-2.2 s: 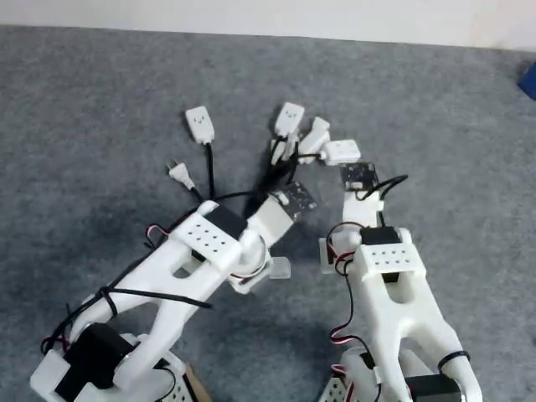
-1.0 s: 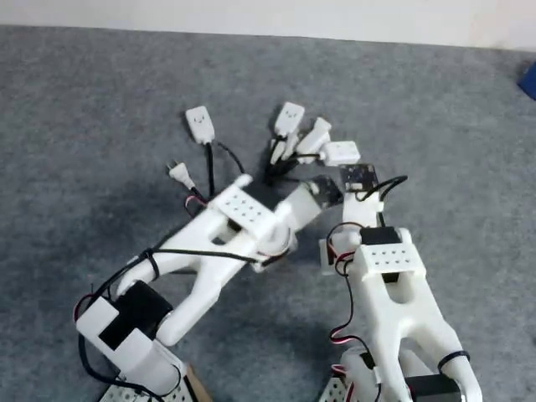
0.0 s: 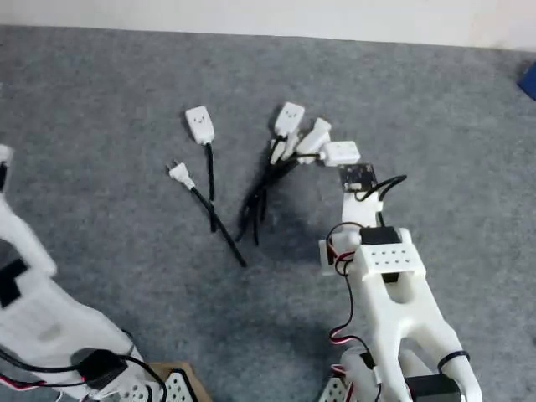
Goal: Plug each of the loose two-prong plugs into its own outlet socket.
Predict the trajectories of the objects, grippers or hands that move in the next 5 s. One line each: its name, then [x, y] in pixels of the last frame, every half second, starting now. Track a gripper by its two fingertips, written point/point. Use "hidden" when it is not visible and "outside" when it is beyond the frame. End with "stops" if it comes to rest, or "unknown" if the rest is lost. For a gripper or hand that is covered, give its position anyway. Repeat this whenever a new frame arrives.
white two-prong plug with black cord: [271, 168] [271, 168] [271, 168] [271, 168] [271, 168] [270, 169] [270, 170] [264, 167] [240, 153] [235, 149] [235, 148]
white socket with black cord: [323, 160] [323, 160] [323, 160] [323, 160] [323, 160] [324, 161] [325, 162] [323, 163] [309, 168] [300, 174] [299, 176]
left gripper: outside outside outside outside [126, 117]/[153, 117] [176, 123]/[204, 129] [227, 129]/[254, 140] [266, 133]/[291, 148] [254, 125]/[274, 140] [190, 107]/[209, 120] [191, 136]/[207, 150]
right gripper: [347, 255]/[332, 255] [347, 255]/[332, 255] [347, 255]/[332, 255] [350, 255]/[334, 255] [354, 255]/[339, 255] [374, 254]/[359, 252] [394, 253]/[379, 249] [409, 252]/[395, 247] [408, 253]/[394, 248] [406, 255]/[392, 250] [396, 254]/[381, 251]

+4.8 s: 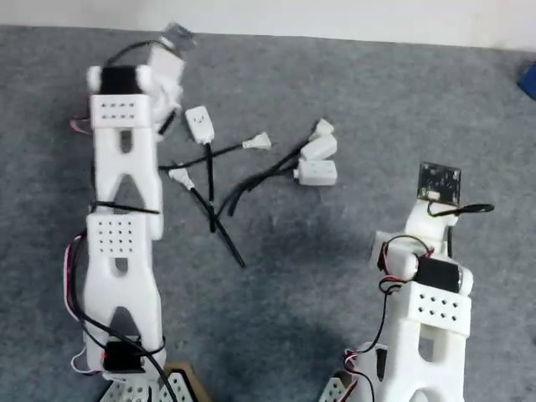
left gripper: [151, 111]/[170, 121] [251, 173]/[261, 192] [256, 272]/[256, 295] [259, 272]/[259, 298] [265, 265]/[268, 296] [276, 253]/[281, 283] [276, 224]/[281, 246] [273, 246]/[280, 268] [273, 245]/[281, 267] [279, 232]/[297, 255] [274, 234]/[299, 259]
right gripper: [397, 254]/[382, 250] [394, 254]/[379, 251] [393, 255]/[378, 255] [399, 260]/[384, 258] [403, 262]/[388, 260] stops

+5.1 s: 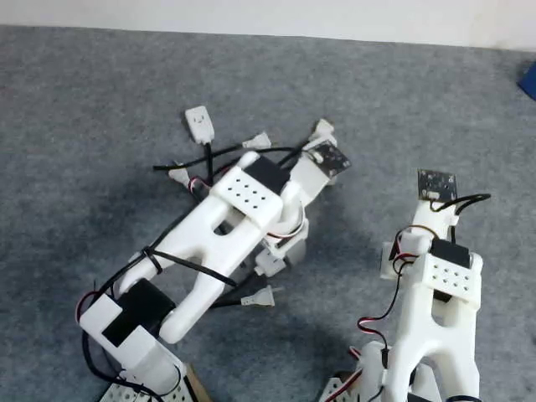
left gripper: [272, 235]/[298, 260] [267, 248]/[290, 270] [266, 250]/[278, 275] [262, 248]/[266, 278] [227, 238]/[236, 264] [155, 216]/[176, 226] [131, 217]/[159, 222] [134, 223]/[163, 230] stops
right gripper: [404, 263]/[389, 260] [404, 263]/[389, 260] [404, 263]/[389, 260] [404, 263]/[389, 260] [382, 266]/[366, 269] [327, 273]/[309, 291] [277, 286]/[269, 317] [258, 294]/[256, 327] [258, 296]/[256, 319] stops

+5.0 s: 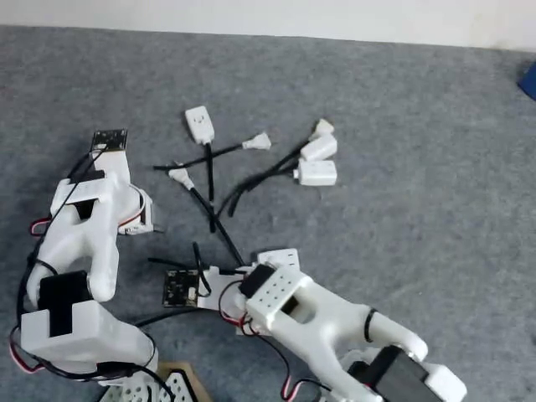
white two-prong plug with black cord: [232, 309] [234, 300] hidden [317, 155] [253, 185] hidden hidden hidden [282, 235] stops
left gripper: [134, 223]/[163, 230] [134, 223]/[163, 230] [135, 223]/[164, 231] [169, 199]/[198, 209] [198, 233]/[222, 249] [208, 242]/[231, 261] [205, 236]/[229, 254] [187, 223]/[221, 237] [175, 214]/[215, 225] stops
right gripper: [256, 299]/[255, 317] [262, 292]/[255, 309] [319, 214]/[303, 219] [326, 193]/[310, 196] [264, 218]/[250, 226] [244, 233]/[231, 242] [252, 241]/[238, 250] [272, 243]/[257, 249] [287, 248]/[272, 253] stops

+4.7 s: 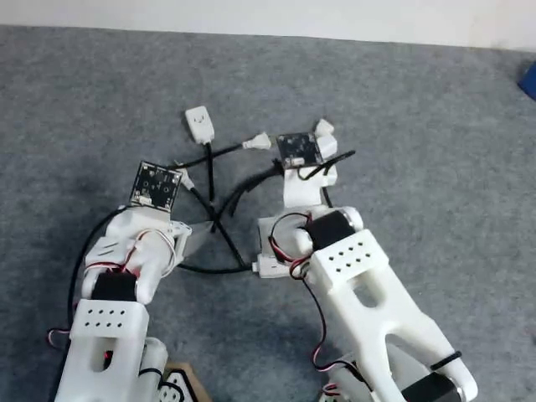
white two-prong plug with black cord: [281, 234] [282, 236] [282, 235] [279, 233] [275, 236] [306, 227] [300, 232] [296, 236] [302, 237] stops
right gripper: [289, 250]/[274, 254] [289, 252]/[274, 255] [289, 251]/[274, 255] [288, 250]/[273, 254] [286, 253]/[271, 258] [314, 245]/[299, 249] [310, 249]/[295, 254] [306, 253]/[291, 259] [311, 253]/[296, 258] stops

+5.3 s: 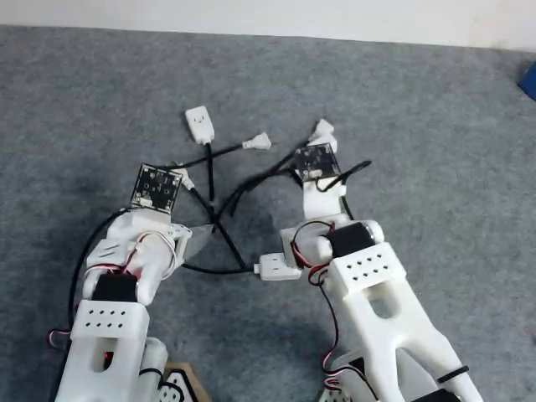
white socket with black cord: [261, 267] [253, 279] [253, 281] [259, 291] [260, 284] [259, 274] stops
white two-prong plug with black cord: [302, 240] [285, 244] [282, 250] [287, 253] [307, 250] [301, 250] [285, 250] [285, 250] [285, 252] [289, 254] [295, 252]
left gripper: [174, 215]/[214, 224] [174, 215]/[214, 224] [174, 215]/[214, 224] [175, 217]/[215, 226] [178, 224]/[218, 236] [189, 231]/[227, 248] [206, 241]/[233, 264] [229, 253]/[241, 285] [247, 257]/[256, 292] [258, 260]/[265, 294] [266, 258]/[271, 284]
right gripper: [311, 257]/[296, 261] [295, 261]/[280, 266] [292, 264]/[277, 270] [305, 255]/[290, 261] [352, 216]/[334, 220] [399, 215]/[373, 212] [403, 238]/[378, 234] [376, 264]/[352, 262] stops

